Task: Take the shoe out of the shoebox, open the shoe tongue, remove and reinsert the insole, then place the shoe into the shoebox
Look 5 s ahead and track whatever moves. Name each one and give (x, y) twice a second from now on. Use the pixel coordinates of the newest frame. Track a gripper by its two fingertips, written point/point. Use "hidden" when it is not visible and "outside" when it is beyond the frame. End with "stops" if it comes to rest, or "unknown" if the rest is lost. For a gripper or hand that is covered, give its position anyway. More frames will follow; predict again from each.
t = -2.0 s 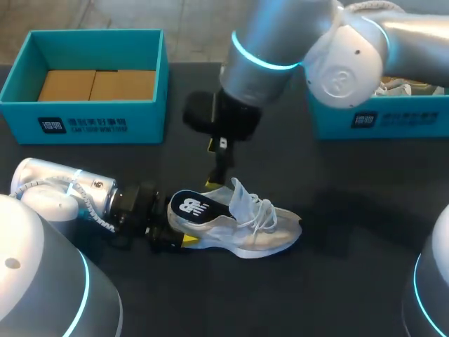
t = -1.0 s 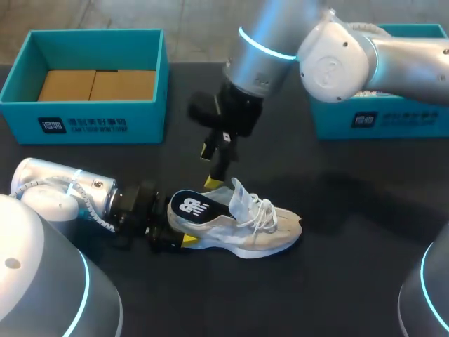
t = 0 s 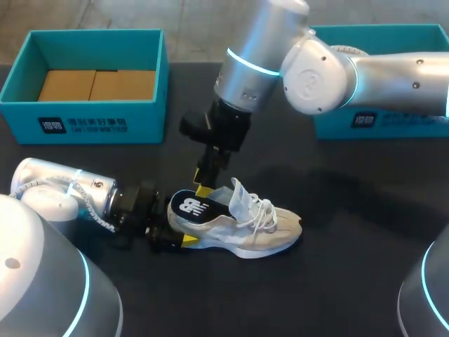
black insole with white logo: (231, 220) (231, 220) (231, 220) (231, 220) (231, 220) (230, 220) (225, 214) (219, 198) (214, 176) (212, 158) (213, 145)
robot's right gripper: (200, 196)/(198, 184) (202, 199)/(200, 189) (205, 204)/(202, 195) (207, 207)/(205, 200) (204, 210)/(202, 204) (202, 211)/(201, 209) (197, 203)/(197, 202) (192, 176)/(192, 175) (195, 150)/(194, 149) (196, 125)/(195, 124) (198, 121)/(198, 120)

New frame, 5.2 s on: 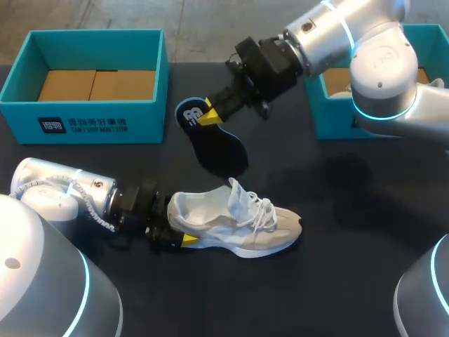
black insole with white logo: (213, 140) (212, 117) (228, 103) (246, 103) (249, 100) (253, 101) (276, 105) (301, 114) (316, 130) (331, 145) (330, 145)
robot's right gripper: (198, 121)/(198, 120) (195, 90)/(195, 89) (220, 72)/(219, 71) (243, 71)/(242, 70) (245, 73)/(245, 72) (246, 68)/(246, 68) (277, 67)/(277, 67) (308, 84)/(308, 84) (318, 85)/(317, 85) (337, 103)/(336, 102) (335, 118)/(334, 117)

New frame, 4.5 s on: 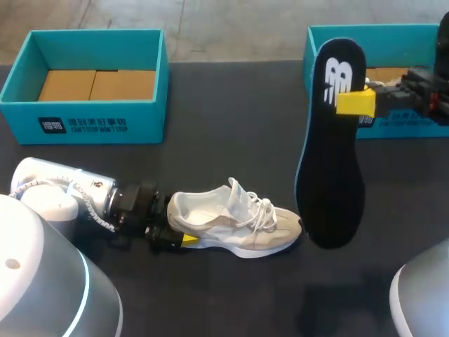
beige and white sneaker: (234, 224) (234, 224) (234, 224) (234, 224) (234, 224) (234, 224) (234, 224) (232, 222) (228, 219) (225, 219) (222, 217)
black insole with white logo: (332, 146) (330, 144) (328, 143) (323, 129) (319, 117) (319, 114) stops
robot's left gripper: (204, 211)/(199, 238) (204, 211)/(199, 238) (204, 211)/(199, 238) (204, 211)/(199, 238) (204, 211)/(199, 238) (204, 211)/(199, 238) (204, 211)/(199, 238) (203, 209)/(198, 237) (192, 207)/(186, 236) (189, 205)/(184, 234) (183, 202)/(178, 232)
robot's right gripper: (336, 105)/(336, 104) (335, 117)/(334, 116) (333, 103)/(333, 102) (329, 88)/(329, 87) (323, 75)/(322, 75) (321, 72)/(321, 71) stops

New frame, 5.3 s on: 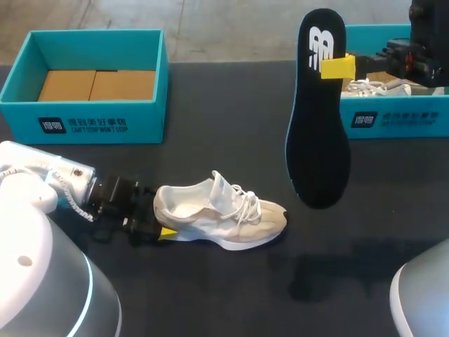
beige and white sneaker: (220, 215) (218, 211) (219, 210) (222, 210) (224, 207) (226, 205) stops
robot's left gripper: (182, 203)/(176, 232) (179, 200)/(176, 229) (179, 199)/(176, 227) (185, 201)/(182, 230) (188, 198)/(188, 226) (187, 197)/(187, 225) (189, 196)/(190, 224) (191, 195)/(192, 223) (185, 193)/(185, 221) (179, 193)/(179, 221) (166, 190)/(167, 219)

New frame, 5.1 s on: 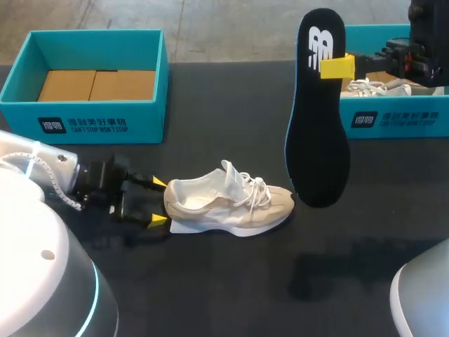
robot's left gripper: (164, 190)/(164, 218) (154, 186)/(154, 215) (147, 174)/(145, 203) (157, 167)/(153, 196) (163, 168)/(159, 199) (168, 171)/(164, 202) (179, 162)/(175, 193) (200, 156)/(197, 187) (206, 161)/(204, 190) (209, 171)/(208, 193) (212, 177)/(212, 191)

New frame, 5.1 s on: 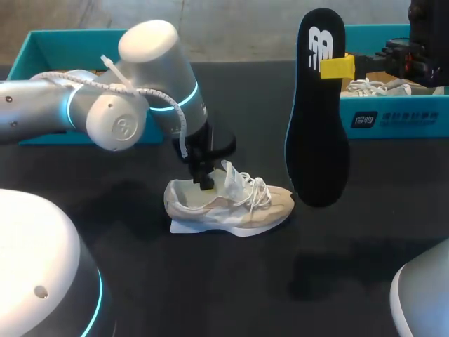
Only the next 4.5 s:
beige and white sneaker: (229, 204) (229, 201) (228, 198) (224, 201) (219, 208) (214, 215) (215, 226) (219, 240) (221, 251) (222, 254)
robot's left gripper: (212, 178)/(212, 191) (214, 183)/(214, 185) (215, 175)/(214, 177) (217, 175)/(216, 176) (212, 182)/(210, 183) (218, 190)/(215, 190) (225, 200)/(223, 200) (232, 216)/(230, 216) (232, 228)/(230, 228) (236, 231)/(233, 231)

